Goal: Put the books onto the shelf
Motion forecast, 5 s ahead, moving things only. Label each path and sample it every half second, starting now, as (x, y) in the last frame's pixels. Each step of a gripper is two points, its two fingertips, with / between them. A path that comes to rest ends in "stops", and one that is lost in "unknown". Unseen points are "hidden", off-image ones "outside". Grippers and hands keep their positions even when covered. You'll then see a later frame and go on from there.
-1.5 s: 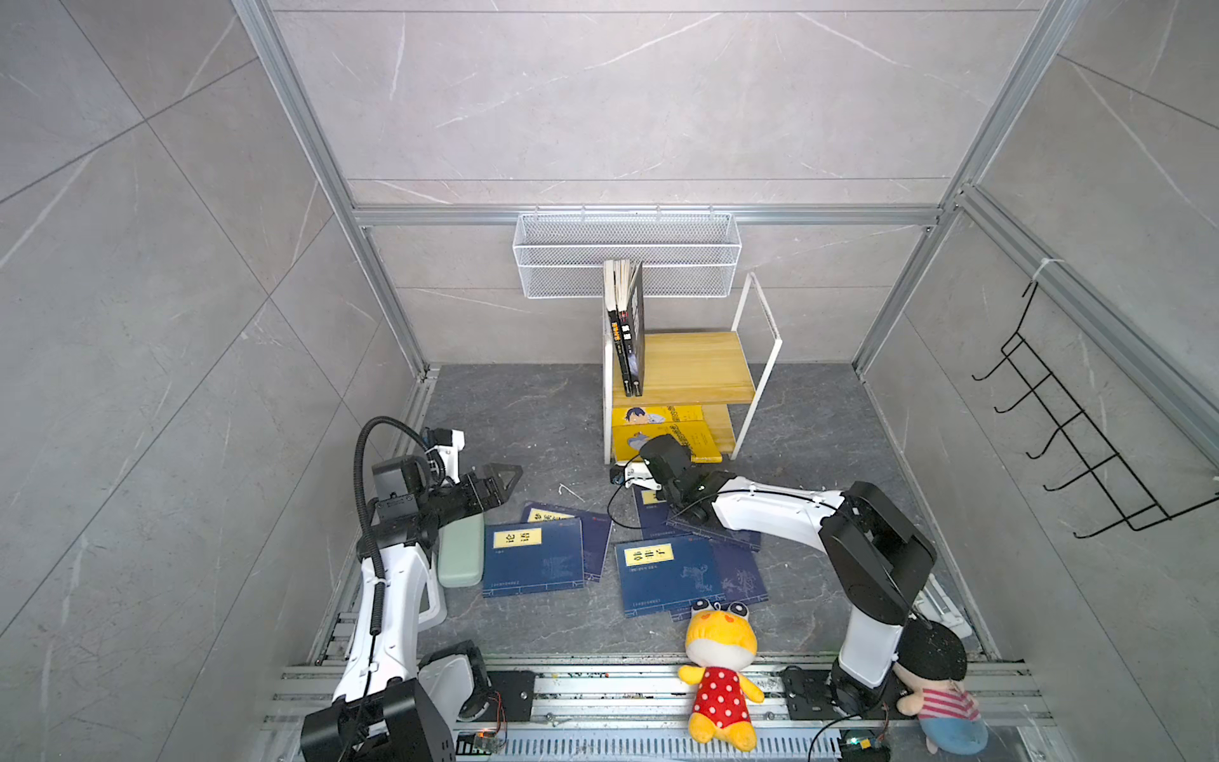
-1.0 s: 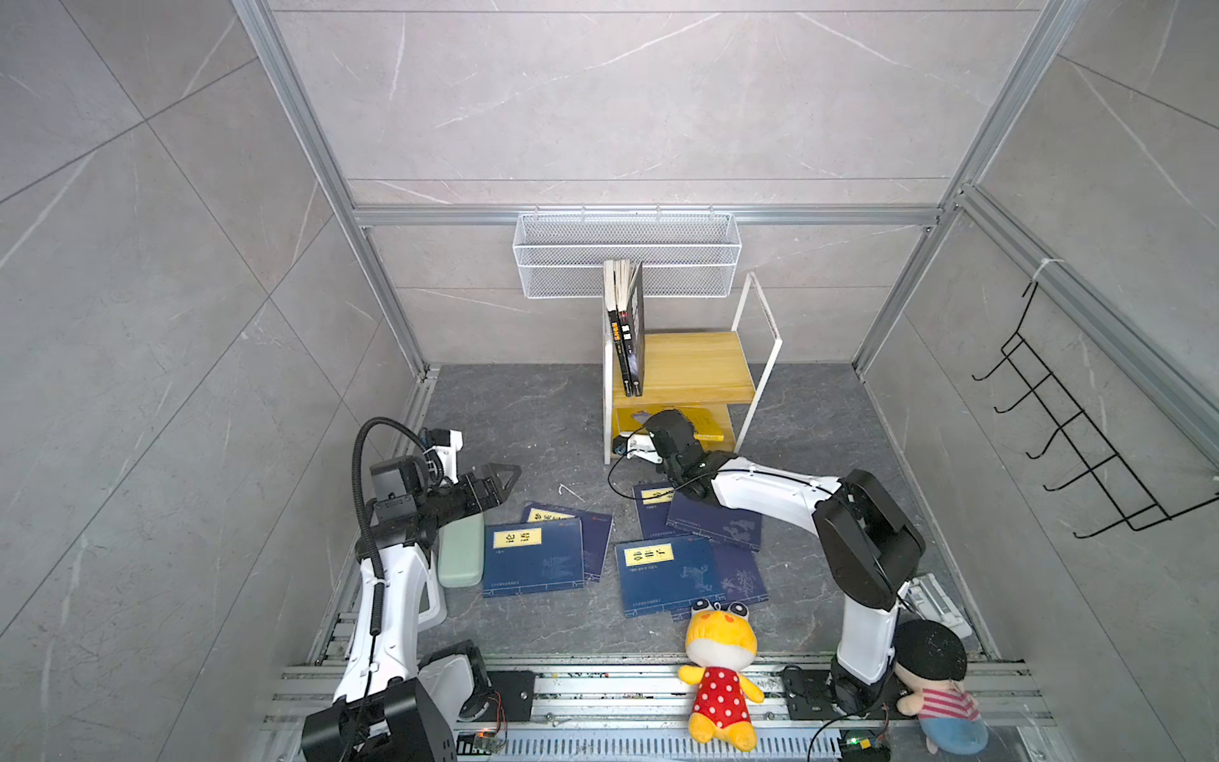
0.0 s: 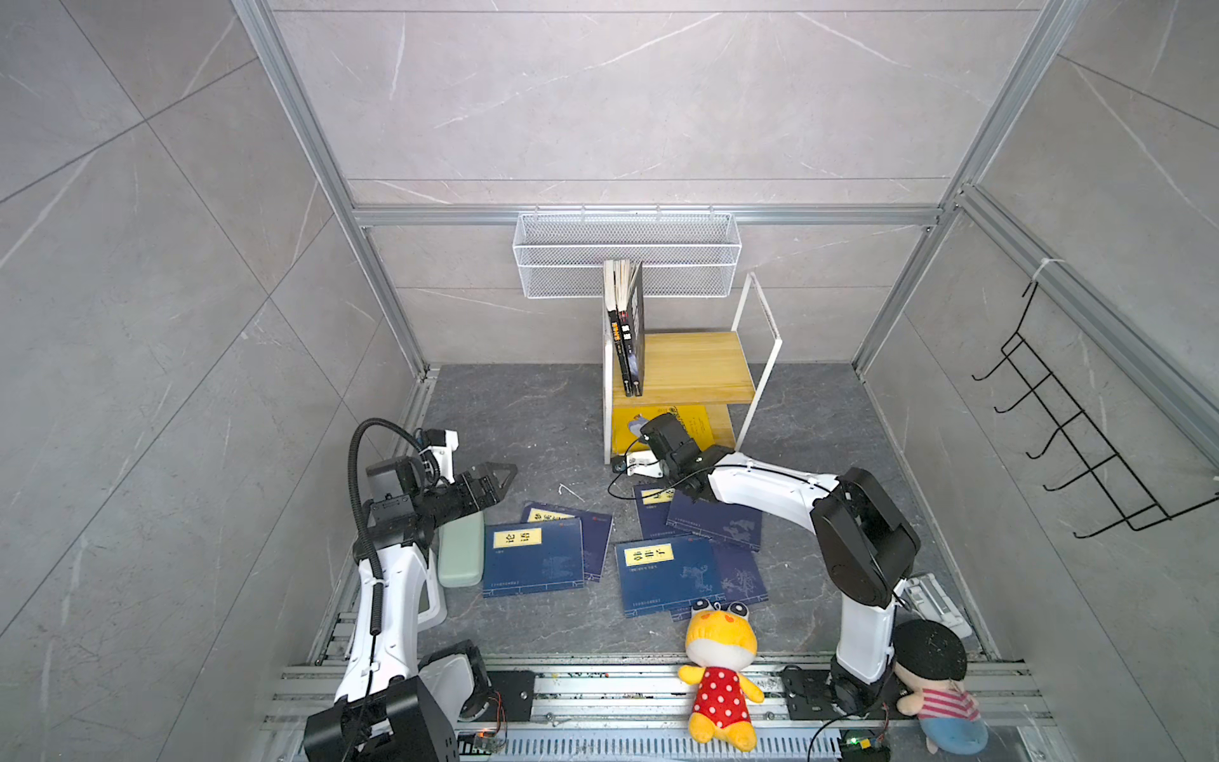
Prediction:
right gripper: (648, 425)/(657, 419) (656, 420)/(666, 414) (665, 415)/(675, 410) (665, 411)/(675, 406) (660, 408)/(670, 403) (657, 405)/(667, 400) (658, 404)/(667, 398) (660, 404)/(670, 398) (691, 447)/(699, 455) (707, 486)/(711, 502) (748, 512)/(755, 533)

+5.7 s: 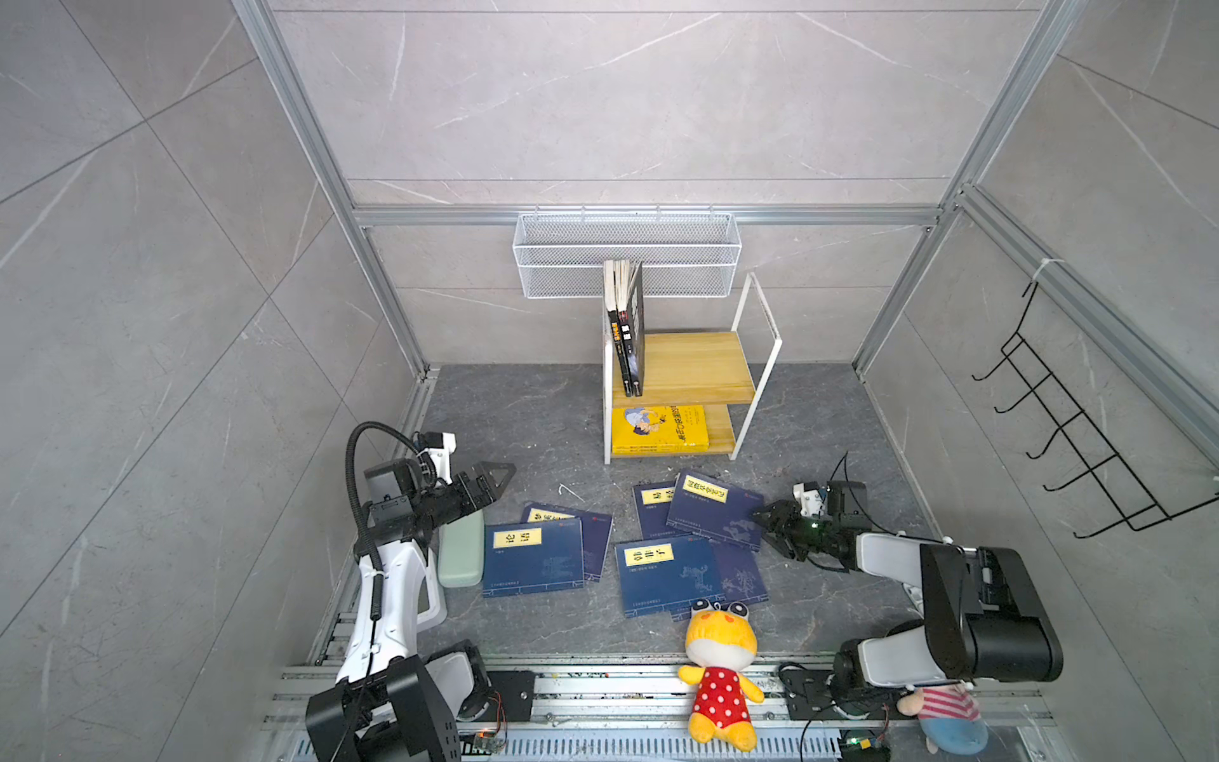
dark navy book with yellow label: (716, 512) (713, 508) (714, 505) (709, 484) (654, 484) (614, 480) (599, 480) (600, 468) (595, 470) (589, 474) (576, 474)
left gripper: (514, 465)/(505, 488) (514, 465)/(505, 487) (514, 463)/(505, 486) (523, 465)/(514, 488) (543, 479)/(532, 500) (562, 485)/(553, 506) (569, 480)/(558, 501) (564, 479)/(554, 498) (558, 478)/(551, 492) (553, 480)/(549, 488) (540, 480)/(538, 488)
right gripper: (750, 512)/(762, 539) (747, 518)/(758, 534) (752, 513)/(756, 521) (749, 493)/(751, 499) (697, 486)/(699, 492) (660, 479)/(661, 484) (643, 478)/(645, 484) (646, 466)/(648, 472) (641, 468)/(644, 476) (652, 476)/(661, 492) (644, 494)/(656, 516)

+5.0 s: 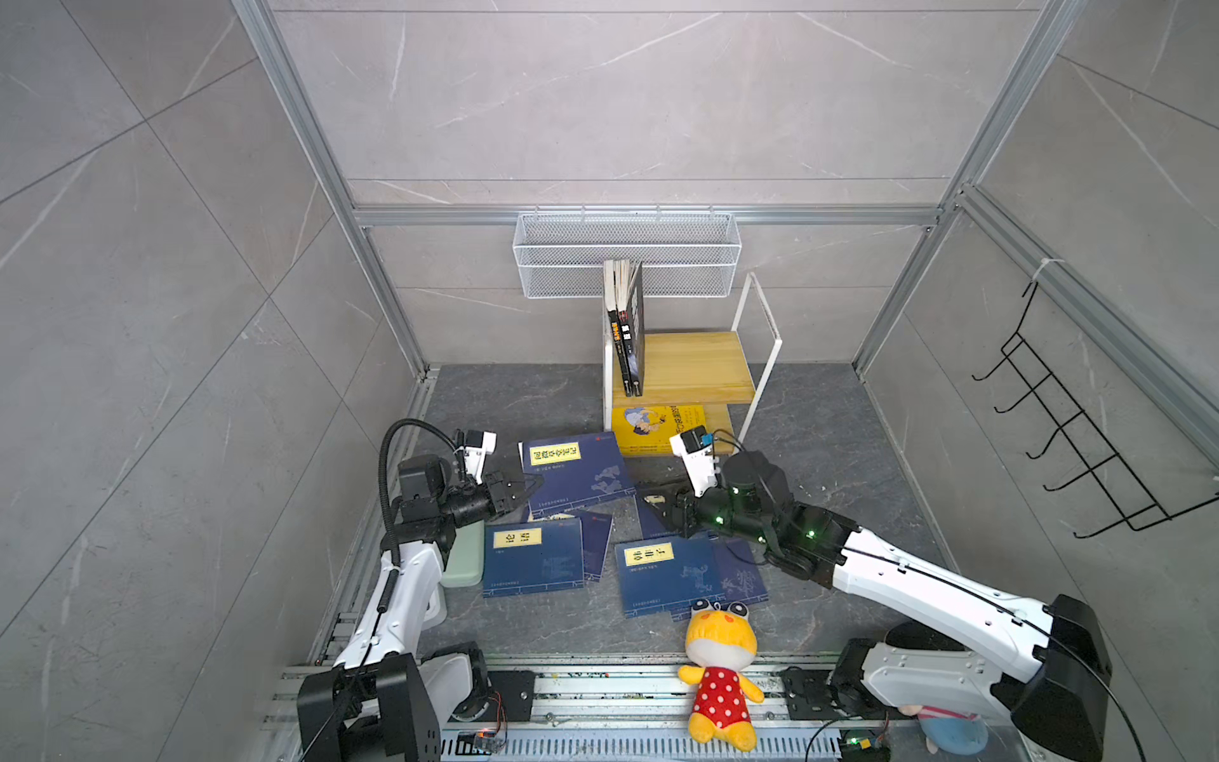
dark navy book with yellow label: (575, 474) (575, 478) (575, 478) (568, 484) (580, 483) (625, 461) (682, 431) (685, 371) (682, 326) (657, 335) (650, 336)
left gripper: (539, 480)/(537, 488) (537, 482)/(535, 489) (537, 482)/(535, 490) (538, 480)/(534, 493) (528, 471)/(521, 492) (513, 470)/(506, 493) (501, 474)/(495, 499) stops
right gripper: (644, 495)/(655, 518) (601, 511)/(623, 511) (592, 506)/(615, 509) (586, 495)/(603, 499) (600, 498)/(609, 498) (639, 487)/(646, 486) (688, 467)/(695, 465) (681, 414)/(689, 413) (671, 373)/(679, 373) (650, 378)/(658, 378) (645, 382)/(654, 381)

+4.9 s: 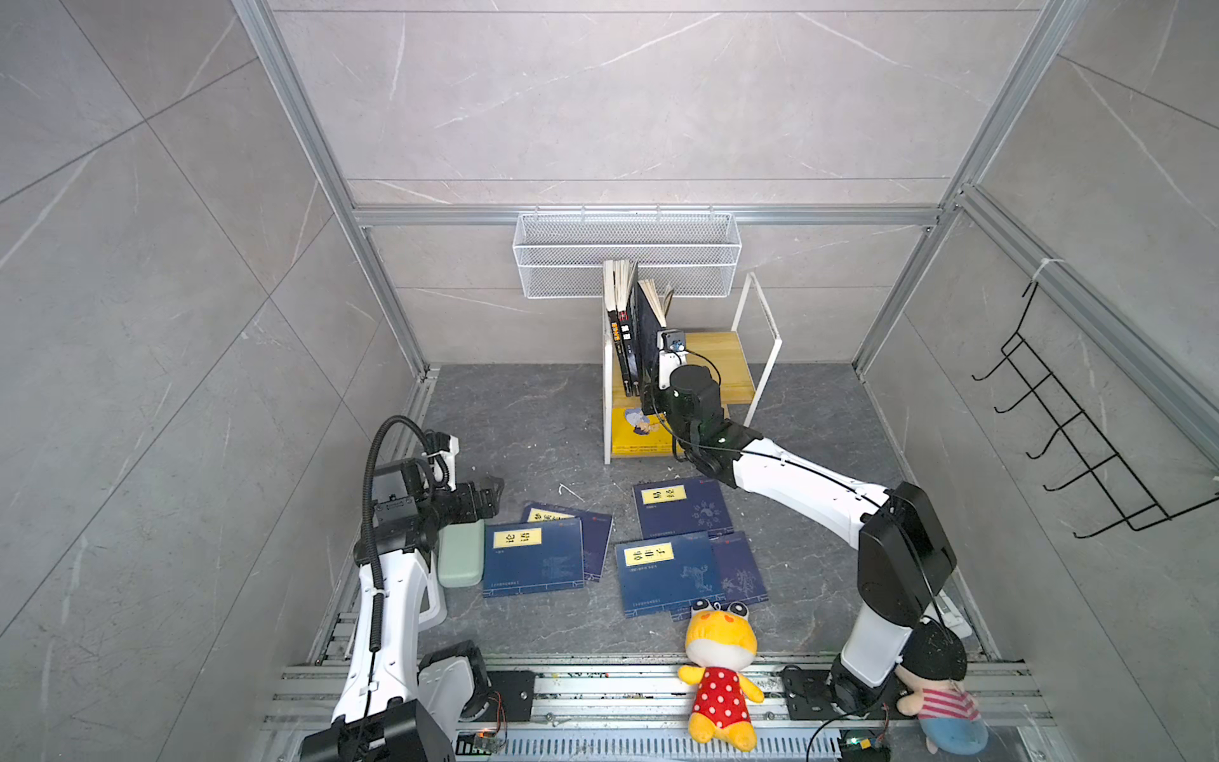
right gripper: (646, 379)/(653, 379) (640, 391)/(659, 390) (657, 385)/(674, 390) (667, 373)/(677, 383) (661, 365)/(670, 376) (654, 358)/(662, 369) (646, 367)/(658, 377) (629, 344)/(639, 358) (625, 331)/(634, 347) (628, 338)/(639, 349) (657, 393)/(674, 370)

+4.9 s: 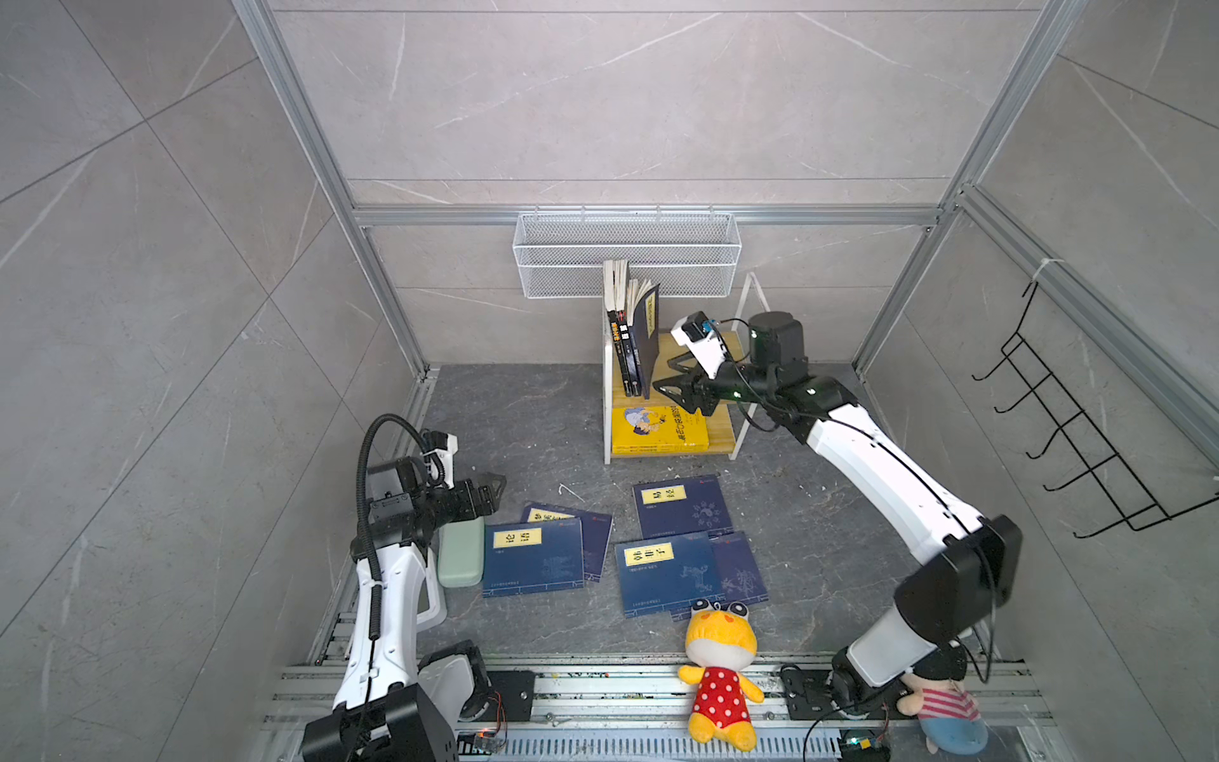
blue book with yellow label: (533, 556) (533, 556) (533, 556) (533, 556) (533, 556) (534, 556) (540, 545) (546, 535) (550, 517) (557, 498) (551, 499)
left gripper: (507, 476)/(499, 503) (512, 486)/(504, 511) (518, 502)/(508, 527) (524, 519)/(512, 542) (520, 534)/(506, 549) (518, 536)/(505, 549) (521, 517)/(512, 533) (523, 498)/(519, 517) (522, 490)/(518, 503) stops
right gripper: (651, 383)/(668, 362) (640, 452)/(660, 432) (604, 518)/(627, 506) (568, 580)/(595, 576) (550, 577)/(576, 573) (543, 573)/(568, 569) (550, 567)/(574, 566) (557, 561)/(580, 562) (555, 542)/(581, 549) (556, 528)/(584, 538) (552, 531)/(579, 544)

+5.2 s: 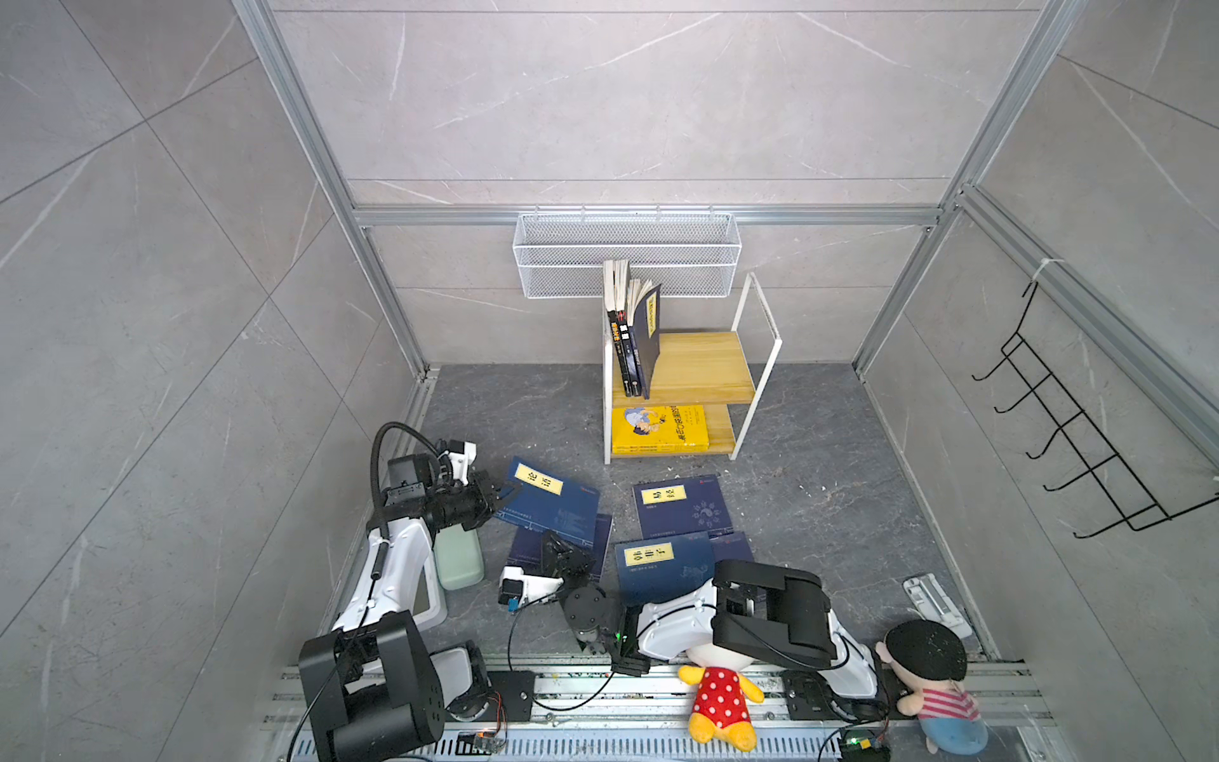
blue book with yellow label: (549, 501) (549, 496) (553, 492) (596, 480) (672, 410) (699, 351) (683, 341) (667, 339) (651, 337) stops
left gripper: (511, 490)/(509, 497) (511, 482)/(509, 493) (512, 474)/(508, 489) (513, 466)/(505, 490) (524, 481)/(514, 509) (537, 491)/(526, 522) (543, 491)/(531, 523) stops
right gripper: (551, 533)/(577, 547) (548, 513)/(567, 524) (552, 496)/(563, 505) (598, 491)/(605, 496) (673, 460)/(680, 459) (689, 395)/(696, 395) (675, 383)/(682, 382) (663, 383)/(671, 382) (651, 383)/(659, 381) (649, 394)/(665, 391) (653, 408)/(674, 402)

